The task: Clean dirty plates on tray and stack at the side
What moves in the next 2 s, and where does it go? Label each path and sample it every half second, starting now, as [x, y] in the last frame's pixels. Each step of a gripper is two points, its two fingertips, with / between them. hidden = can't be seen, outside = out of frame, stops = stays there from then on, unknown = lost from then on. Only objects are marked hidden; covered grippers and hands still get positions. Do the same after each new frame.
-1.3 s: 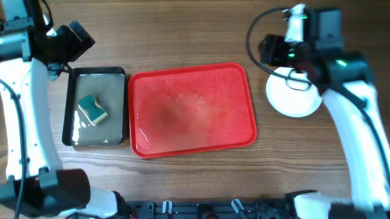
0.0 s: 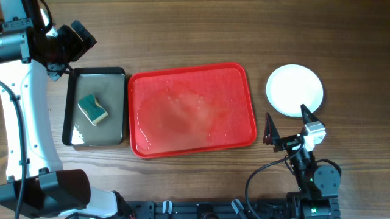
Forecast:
robot's left gripper: [68, 63]/[93, 40] [68, 63]/[93, 40] [62, 79]/[90, 62] [85, 119]/[110, 109] [86, 122]/[112, 111]

